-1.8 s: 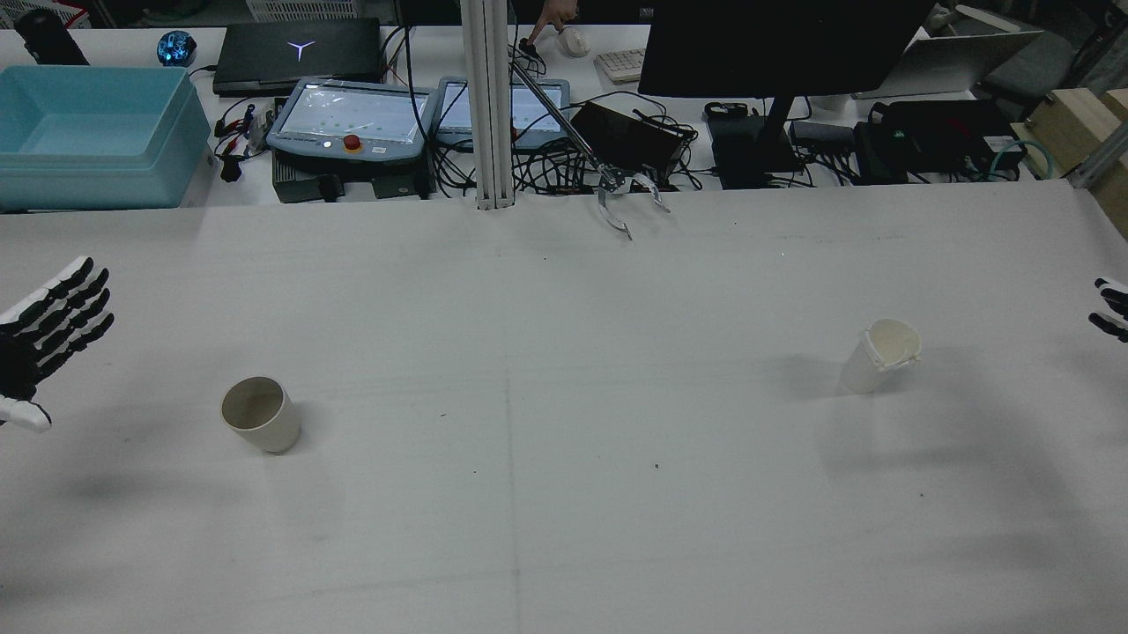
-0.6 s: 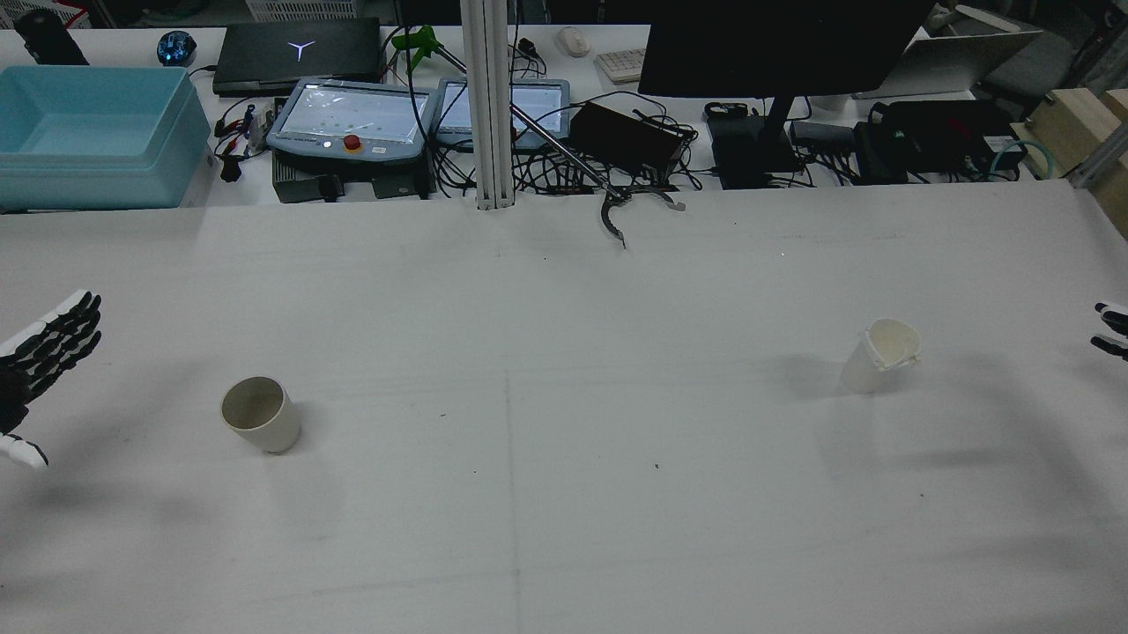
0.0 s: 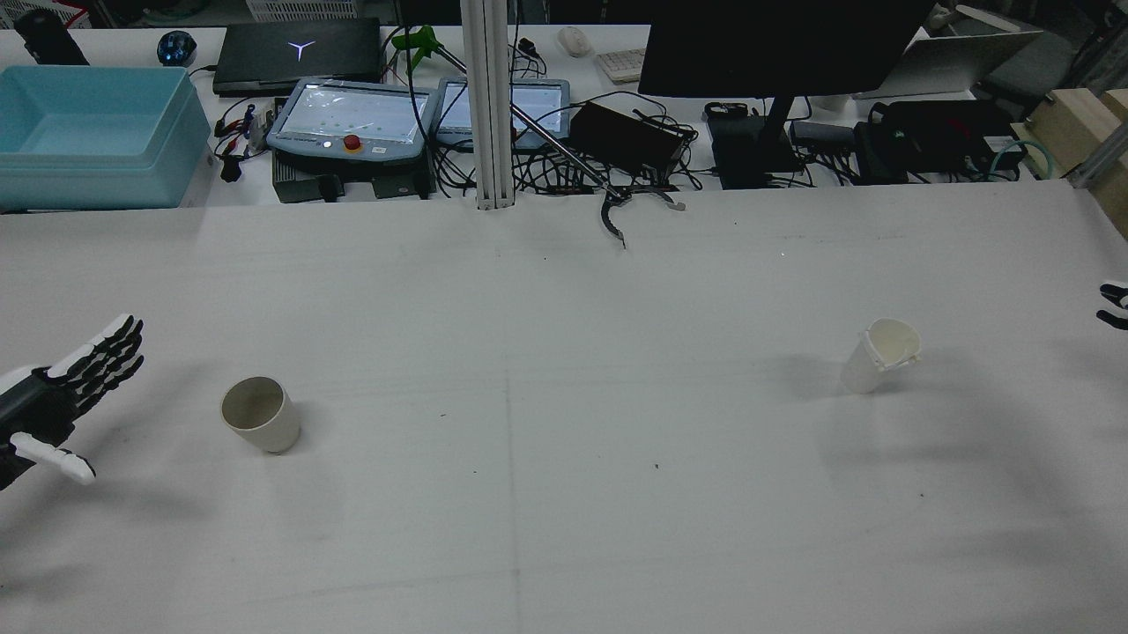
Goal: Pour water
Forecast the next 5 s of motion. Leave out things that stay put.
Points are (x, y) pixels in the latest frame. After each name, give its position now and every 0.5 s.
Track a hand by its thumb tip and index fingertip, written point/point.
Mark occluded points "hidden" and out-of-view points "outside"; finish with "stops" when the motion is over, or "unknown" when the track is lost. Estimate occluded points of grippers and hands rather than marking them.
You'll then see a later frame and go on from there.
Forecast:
left robot hand: (92, 477)/(130, 315) (161, 464)/(183, 305) (185, 471)/(198, 307) (196, 478)/(200, 319) (211, 484)/(215, 324) (235, 480)/(240, 325) (258, 476)/(263, 324) (269, 474)/(274, 321) (276, 472)/(283, 324) (287, 464)/(294, 325) (300, 454)/(304, 323)

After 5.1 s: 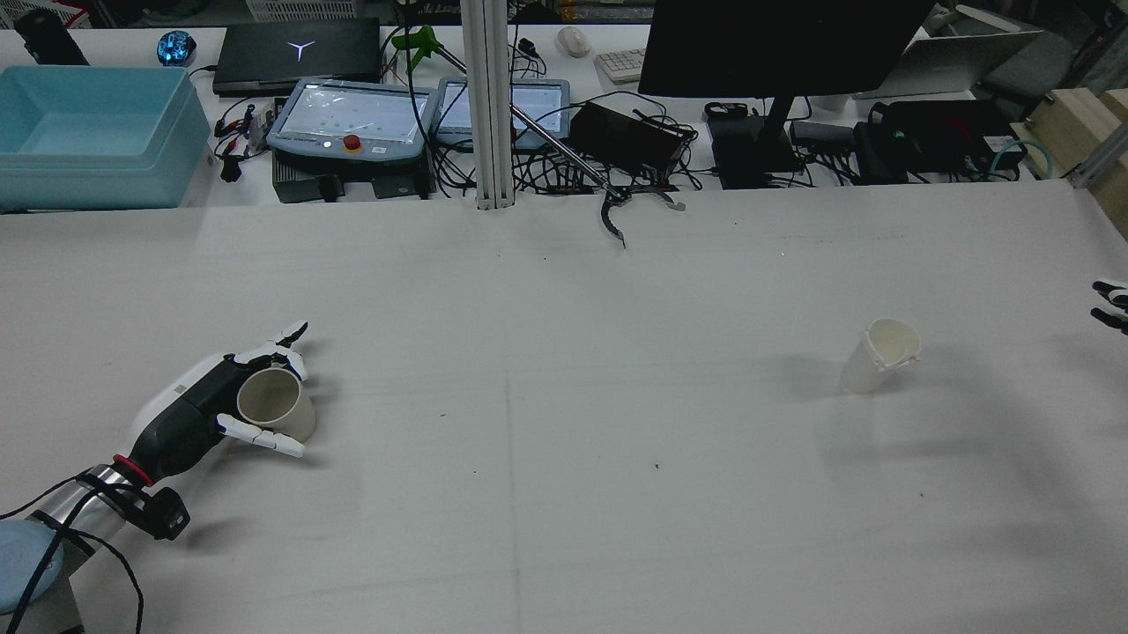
beige cup: (277, 407) (278, 396) (277, 381) (271, 376) (265, 370) (259, 368) (257, 366) (297, 363) (396, 376) (430, 379) (410, 374)
white plastic measuring cup: (880, 356) (880, 356) (880, 356) (880, 356) (880, 356) (881, 357) (888, 354) (941, 275) (926, 109) (894, 65) (854, 117)
left robot hand: (303, 451)/(307, 322) (311, 420)/(313, 315) (314, 402)/(314, 300) (307, 396)/(307, 294) (300, 390)/(300, 288) (296, 387)/(295, 285) (294, 386)/(293, 284) (336, 383)/(332, 280) (432, 398)/(430, 300) (465, 401)/(464, 306) (444, 395)/(445, 300)
right robot hand: (1126, 359)/(1093, 284) (1126, 353)/(1088, 274) (1077, 344)/(1043, 250) (995, 364)/(967, 261) (913, 385)/(889, 275) (884, 388)/(865, 315) (870, 385)/(858, 338) (913, 304)/(922, 242) (891, 135)/(898, 74) (856, 92)/(865, 28) (817, 149)/(834, 77)

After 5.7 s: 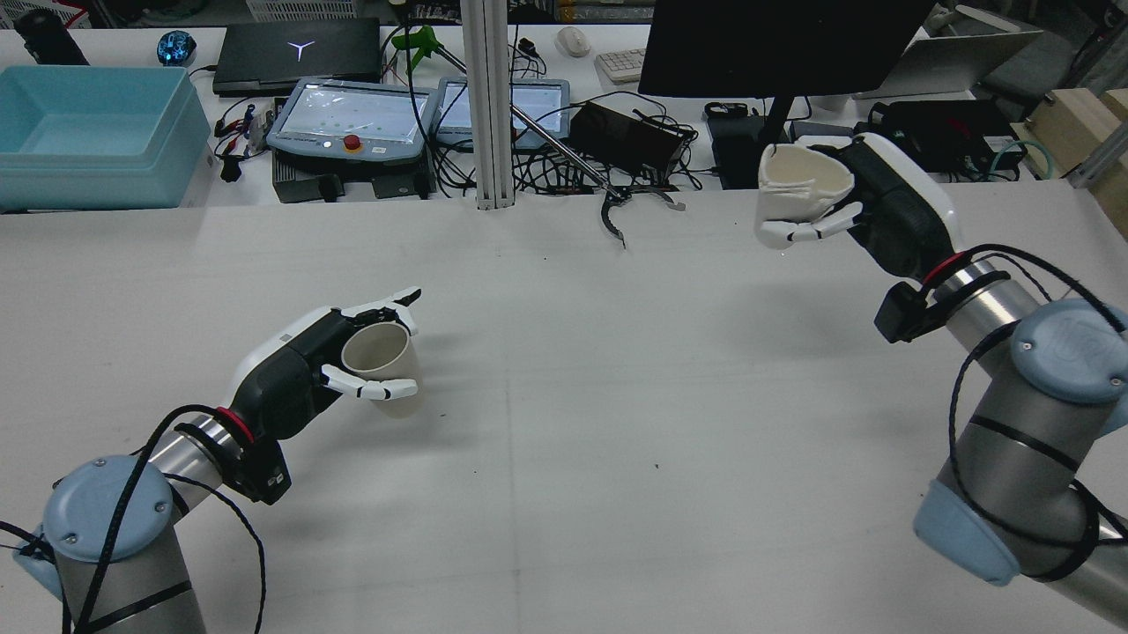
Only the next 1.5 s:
beige cup: (383, 366) (293, 362) (203, 358) (116, 354)
white plastic measuring cup: (798, 190) (874, 207) (949, 225) (1022, 241)
left robot hand: (416, 386)/(420, 291) (326, 383)/(329, 281) (236, 380)/(239, 272) (150, 377)/(152, 262)
right robot hand: (763, 229)/(790, 146) (853, 231)/(870, 149) (943, 234)/(950, 152) (1029, 236)/(1027, 155)

